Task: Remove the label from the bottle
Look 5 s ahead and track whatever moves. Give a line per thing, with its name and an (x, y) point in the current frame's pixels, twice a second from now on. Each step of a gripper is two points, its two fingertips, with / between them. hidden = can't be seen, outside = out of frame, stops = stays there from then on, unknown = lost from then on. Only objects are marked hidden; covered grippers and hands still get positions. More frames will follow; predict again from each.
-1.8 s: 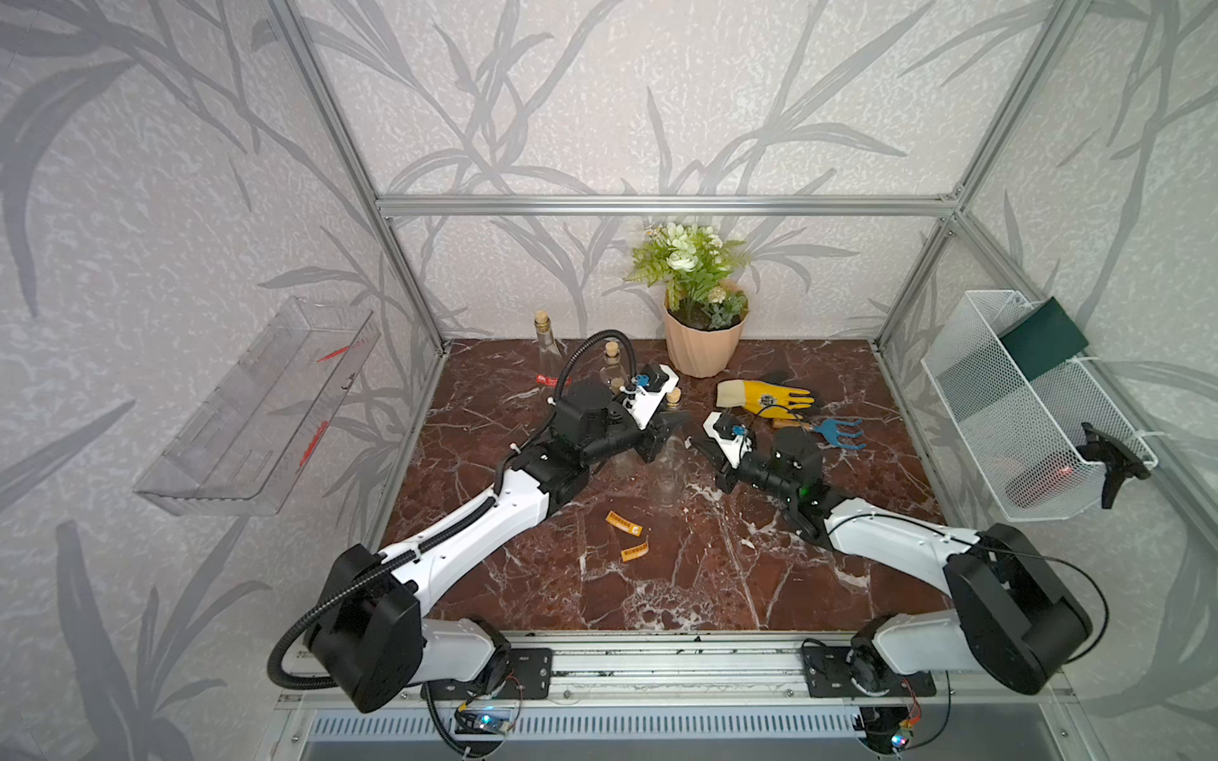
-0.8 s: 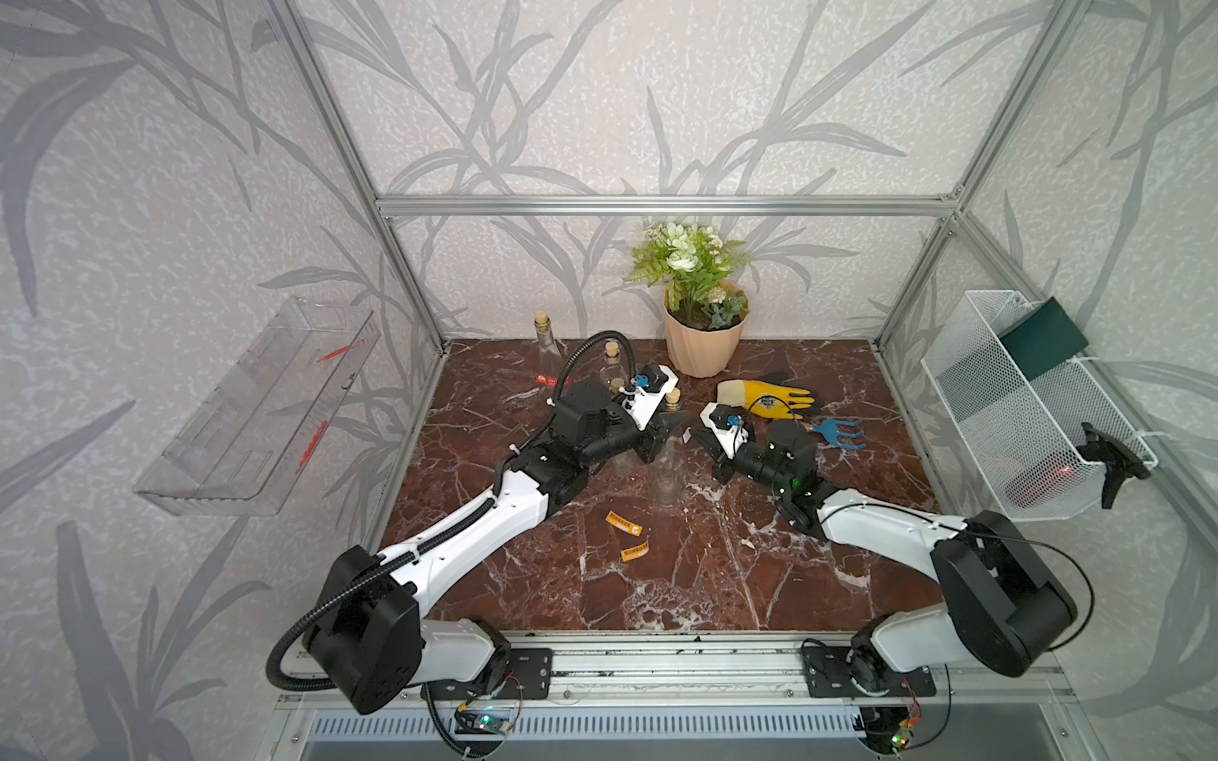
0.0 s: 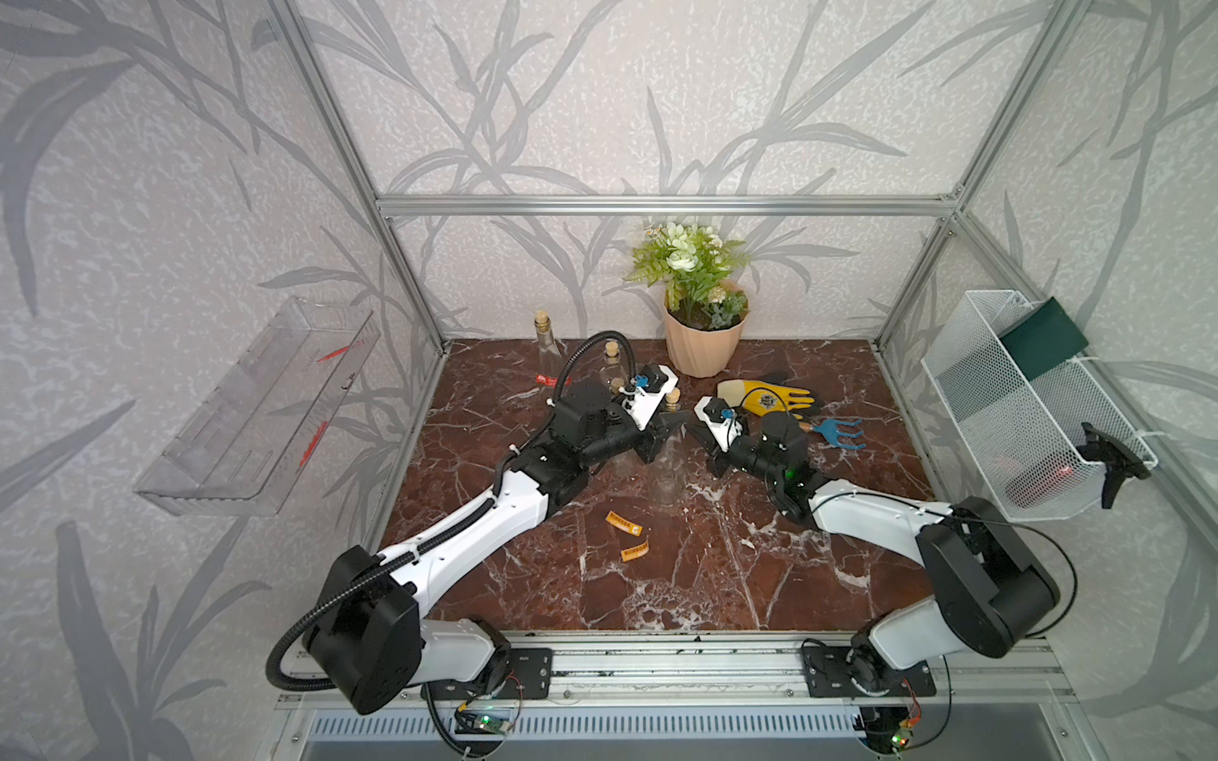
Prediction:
robot's right gripper: (686, 425)/(687, 424) (681, 422)/(682, 421) (678, 418)/(679, 417) (676, 414)/(677, 413) (674, 416)/(675, 416) (673, 419)/(674, 418) (673, 418)/(674, 417) (673, 414)/(674, 413) (676, 412)/(677, 411) (683, 410)/(683, 409) (717, 424)/(718, 423)

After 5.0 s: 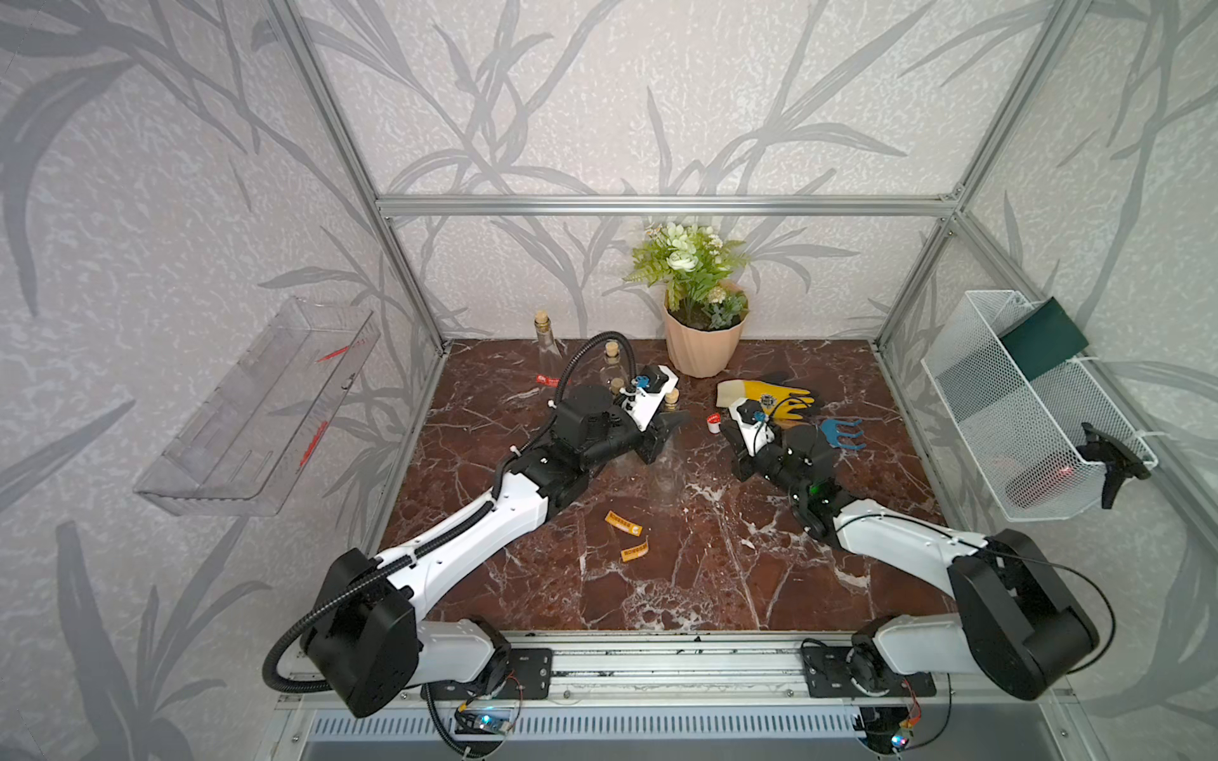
clear corked glass bottle: (668, 459) (676, 438) (679, 414) (682, 398) stops
small red label: (714, 422) (727, 434) (730, 440) (730, 443) (727, 443) (727, 443) (727, 443) (727, 443) (720, 448) (701, 455) (687, 457)
robot's left gripper: (675, 402)/(685, 413) (685, 379)/(696, 389) (688, 352)/(700, 360) (692, 335)/(703, 342) (693, 331)/(705, 338) (692, 330)/(703, 338) (691, 330)/(703, 338) (685, 333)/(703, 344) (675, 329)/(695, 341) (654, 362)/(675, 373) (650, 403)/(667, 414)
robot's right gripper: (720, 426)/(721, 425) (734, 437)/(735, 437) (734, 444)/(734, 443) (731, 448)/(731, 447) (727, 449)/(727, 449) (726, 448)/(727, 447) (726, 448)/(727, 447) (725, 448)/(726, 447) (724, 454)/(724, 454) (699, 465)/(700, 464) (692, 469)/(693, 468)

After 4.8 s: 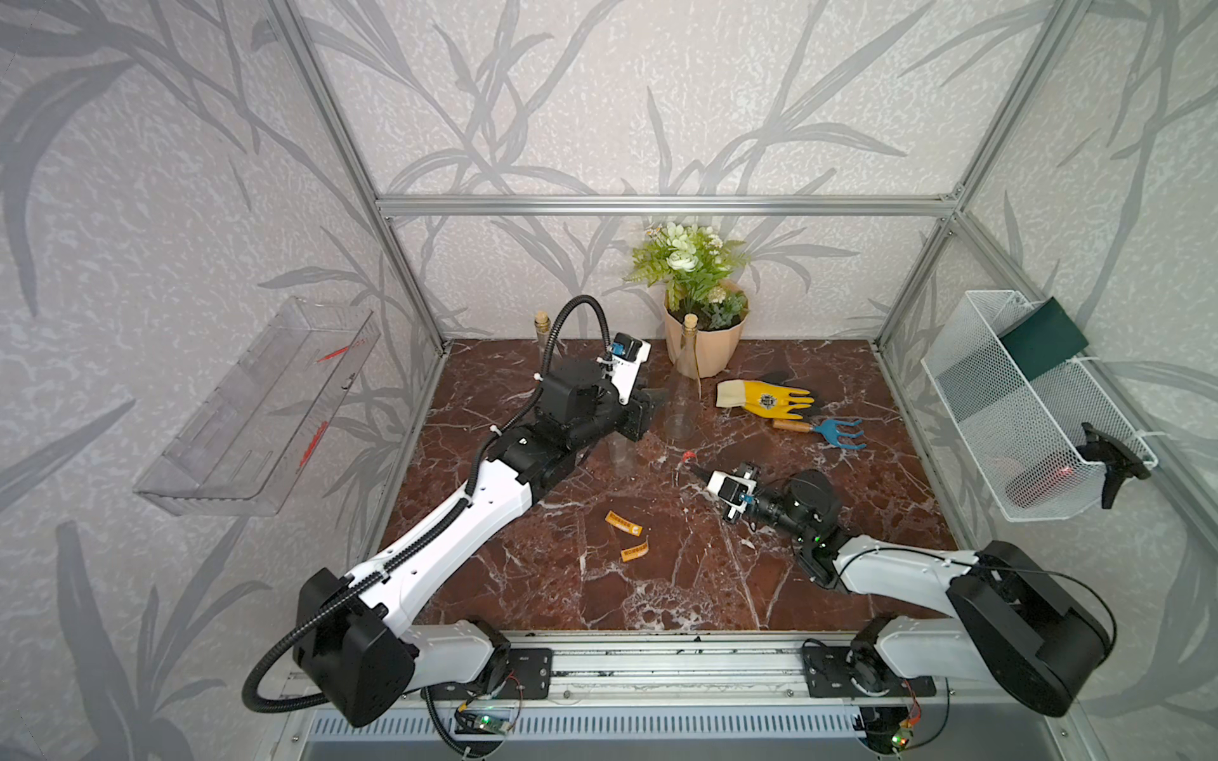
robot's left gripper: (648, 383)/(668, 394) (642, 423)/(659, 433) (624, 443)/(642, 452) (611, 451)/(630, 458) (600, 453)/(621, 461) (589, 456)/(616, 463) (586, 454)/(612, 459) (589, 451)/(615, 454) (588, 450)/(615, 453) (588, 458)/(614, 460) (586, 461)/(613, 463)
robot's right gripper: (691, 469)/(692, 468) (697, 472)/(698, 471) (705, 507)/(705, 506) (695, 516)/(696, 516) (694, 514)/(695, 514) (690, 515)/(691, 515) stops

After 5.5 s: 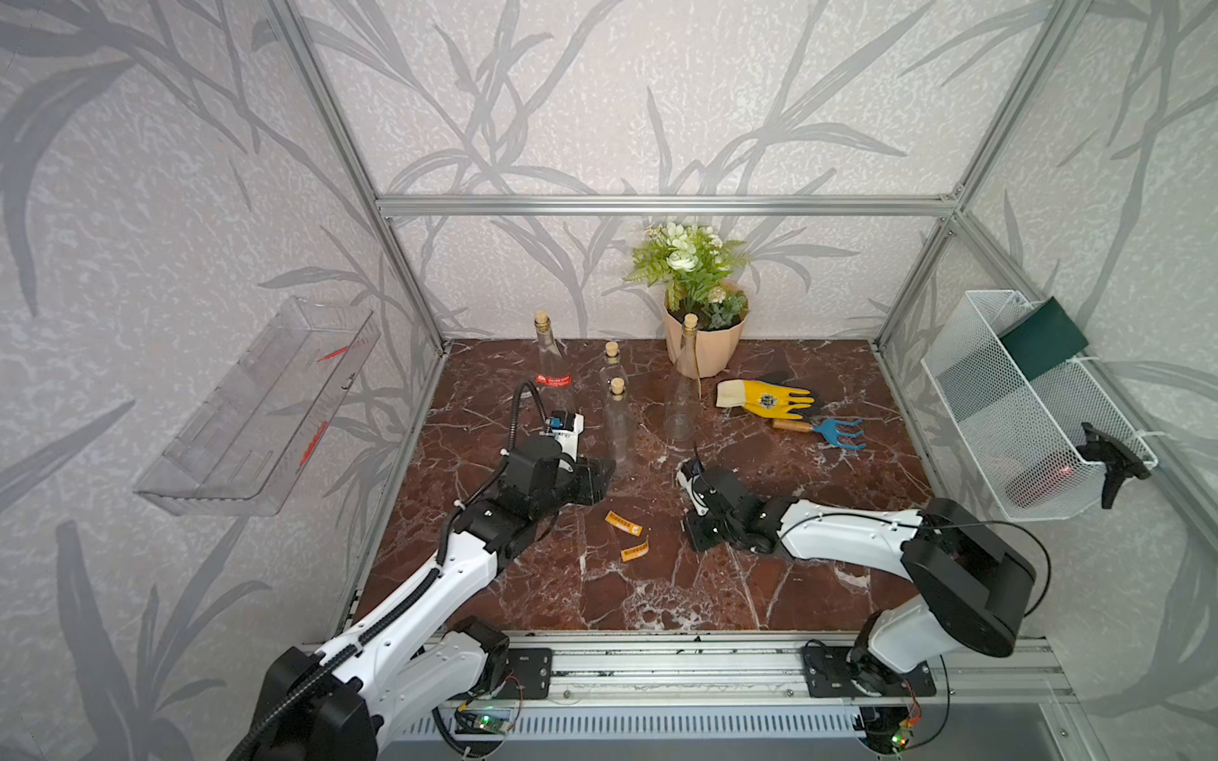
robot's left gripper: (586, 461)/(612, 463) (586, 461)/(612, 463) (586, 462)/(612, 464) (586, 462)/(612, 464) (586, 462)/(612, 464) (586, 462)/(612, 464) (586, 463)/(612, 465) (582, 461)/(609, 463) (558, 429)/(586, 431) (521, 361)/(554, 360) (514, 325)/(544, 331)
robot's right gripper: (684, 525)/(687, 523) (683, 529)/(688, 526) (679, 529)/(686, 525) (675, 530)/(685, 526) (673, 529)/(679, 526) (670, 531)/(679, 527) (667, 531)/(683, 524) (666, 512)/(684, 502) (670, 501)/(688, 484) (655, 496)/(673, 470) (649, 501)/(666, 473)

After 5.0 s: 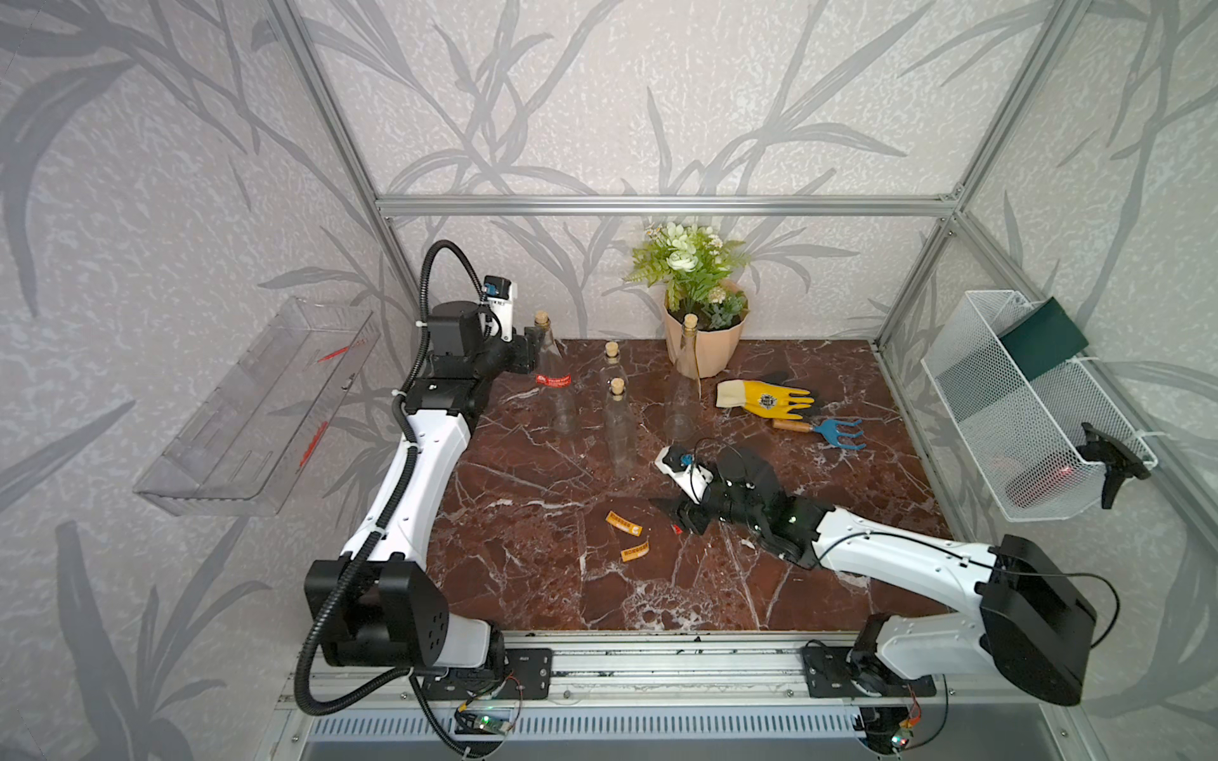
glass bottle with red band: (556, 382) (556, 381) (556, 379) (552, 377) (552, 377) (553, 394) (550, 416) (548, 424) stops
robot's left gripper: (514, 325)/(545, 331) (531, 320)/(553, 330) (540, 322)/(557, 330) (541, 319)/(553, 325) (540, 319)/(552, 323) (559, 340)/(572, 344) (529, 360)/(544, 361) stops
robot's right gripper: (649, 501)/(666, 473) (649, 502)/(665, 474) (649, 502)/(665, 474) (649, 502)/(665, 474) (649, 501)/(666, 473) (622, 471)/(648, 442) (600, 431)/(632, 408) (600, 434)/(635, 410) (603, 424)/(638, 403) stops

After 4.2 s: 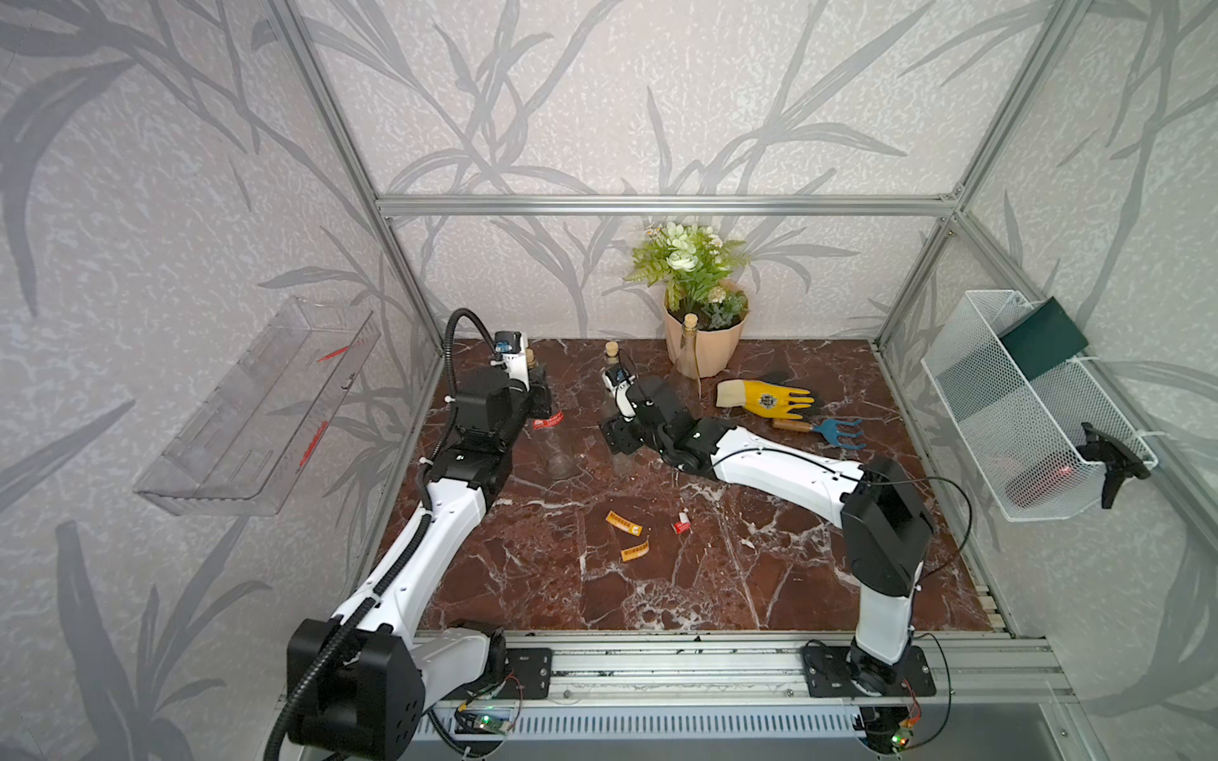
slim corked glass bottle: (619, 436) (626, 439) (634, 443) (641, 447) (703, 442) (744, 420) (737, 410) stops
robot's right gripper: (600, 422)/(633, 401) (603, 418)/(625, 403) (609, 424)/(631, 408) (628, 427)/(651, 411) (696, 423)/(723, 411) (736, 403)/(763, 397) (726, 380)/(751, 374) (728, 378)/(754, 372) (728, 379)/(754, 373) (726, 377)/(759, 371) (732, 390)/(771, 381)

